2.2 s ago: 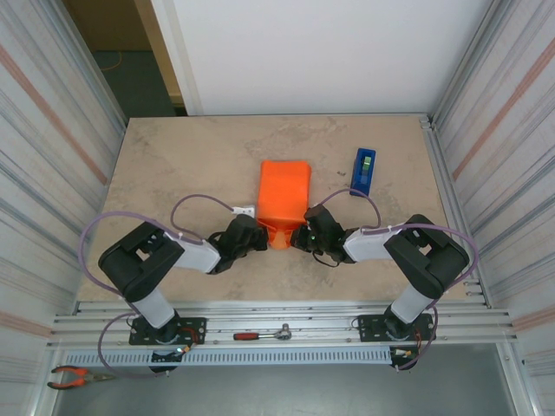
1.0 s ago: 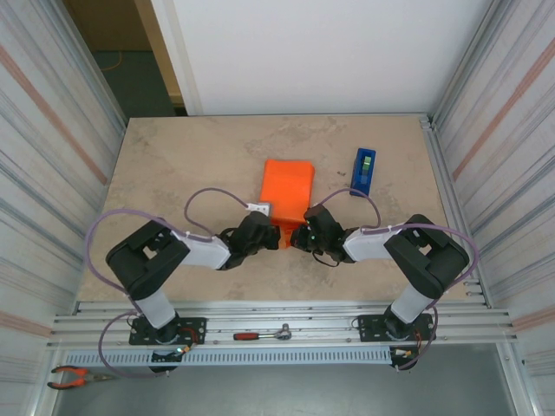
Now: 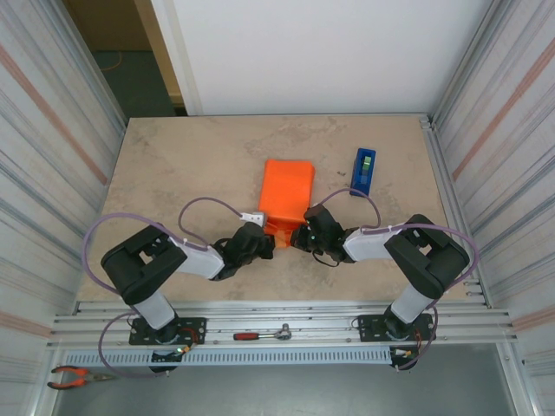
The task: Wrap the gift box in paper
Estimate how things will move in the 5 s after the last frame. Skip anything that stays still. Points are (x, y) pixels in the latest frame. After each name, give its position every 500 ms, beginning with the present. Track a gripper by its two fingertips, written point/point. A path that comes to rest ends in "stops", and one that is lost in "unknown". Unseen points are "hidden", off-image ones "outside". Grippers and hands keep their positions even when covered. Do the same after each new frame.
robot's left gripper: (272, 238)/(273, 238) (260, 229)/(260, 229) (263, 233)/(263, 233) (263, 231)/(263, 231) (263, 228)/(264, 228) (245, 200)/(255, 200) (263, 199)/(275, 198) (264, 211)/(277, 210) (257, 209)/(276, 210) (231, 207)/(258, 207) (229, 215)/(257, 216)
robot's right gripper: (292, 238)/(293, 238) (292, 238)/(293, 238) (292, 238)/(293, 238) (292, 238)/(293, 238) (293, 239)/(294, 239) (330, 216)/(330, 216) (327, 208)/(328, 208) (314, 204)/(314, 204) (319, 197)/(324, 201) (323, 219)/(334, 224) (319, 244)/(328, 247)

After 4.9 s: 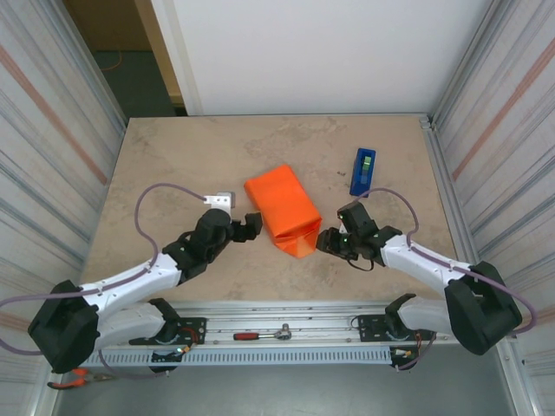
robot's left gripper: (228, 212)/(256, 214) (236, 226)/(264, 228) (239, 227)/(267, 229) (240, 229)/(268, 230) (240, 230)/(269, 232) (249, 237)/(271, 241) (283, 262)/(291, 267) (304, 253)/(309, 255) (293, 242)/(296, 243) (293, 236)/(295, 237) (293, 228)/(296, 229)
robot's right gripper: (318, 243)/(329, 247) (312, 248)/(320, 250) (311, 248)/(316, 249) (313, 248)/(315, 249) (313, 246)/(314, 246) (313, 239)/(313, 239) (311, 235)/(311, 235) (309, 234)/(310, 234) (310, 230)/(316, 233) (317, 246)/(317, 247) (298, 243)/(298, 244)

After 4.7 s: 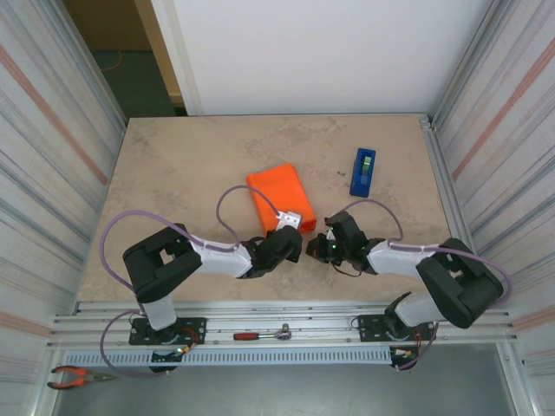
robot's left gripper: (294, 234)/(296, 235) (289, 210)/(296, 212) (267, 198)/(289, 217) (273, 214)/(286, 242) (273, 213)/(282, 234) (277, 214)/(283, 227) (279, 214)/(285, 226) (279, 214)/(285, 226) (278, 209)/(288, 232) (278, 211)/(287, 236) (279, 211)/(285, 230)
robot's right gripper: (307, 249)/(307, 249) (295, 238)/(295, 239) (297, 235)/(297, 235) (298, 232)/(298, 232) (298, 232)/(298, 232) (307, 222)/(310, 224) (304, 232)/(305, 232) (295, 228)/(295, 228) stops

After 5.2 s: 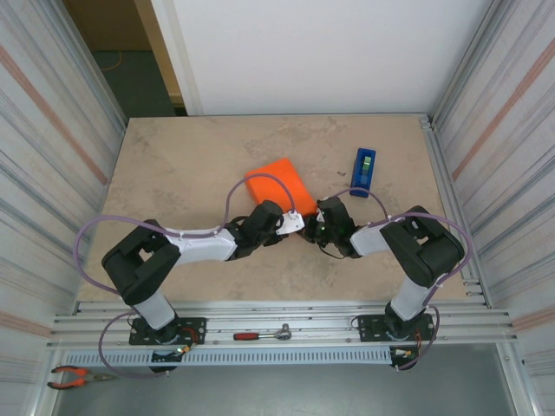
robot's right gripper: (295, 227)/(295, 227) (299, 220)/(299, 221) (330, 202)/(330, 202) (378, 172)/(382, 181) (374, 172)/(378, 182) (370, 170)/(373, 177) (366, 172)/(368, 178) (366, 175)/(366, 175) (368, 169)/(368, 169) (367, 177)/(367, 177) (365, 189)/(365, 190)

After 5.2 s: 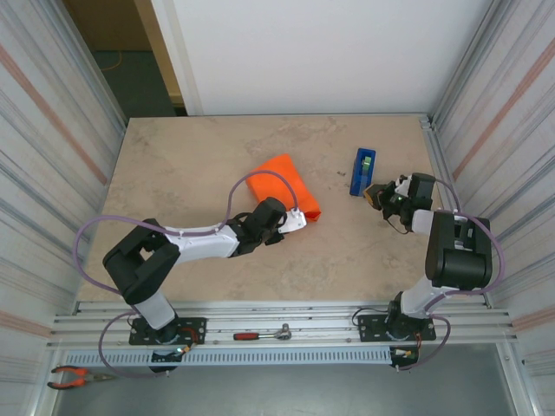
piece of clear tape: (362, 187) (361, 190) (358, 196) (344, 205) (325, 215) (313, 222) (311, 222) (308, 223) hidden hidden hidden
robot's right gripper: (364, 190)/(364, 190) (363, 193)/(363, 193) (357, 196)/(357, 197) (354, 196)/(354, 196) (322, 218)/(322, 218) (313, 225)/(313, 225) (310, 222)/(310, 222) (304, 223)/(304, 223) (300, 219)/(300, 219) (296, 215)/(296, 215) (296, 214)/(297, 215)

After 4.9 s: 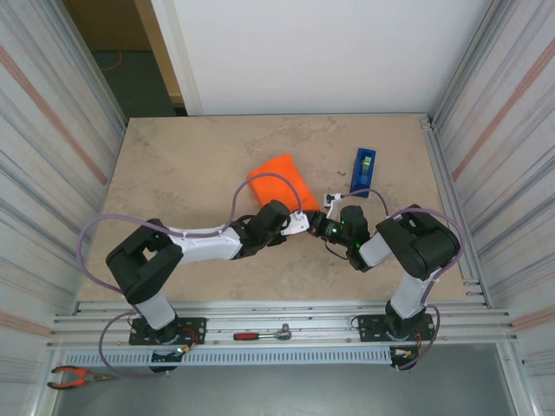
robot's right gripper: (295, 214)/(297, 215) (297, 214)/(299, 215) (298, 214)/(300, 215) (298, 215)/(302, 217) (301, 216)/(305, 218) (309, 221)/(309, 221) (300, 225)/(300, 225) (296, 219)/(296, 219) (306, 212)/(307, 212) (302, 204)/(302, 204) (298, 207)/(298, 207)

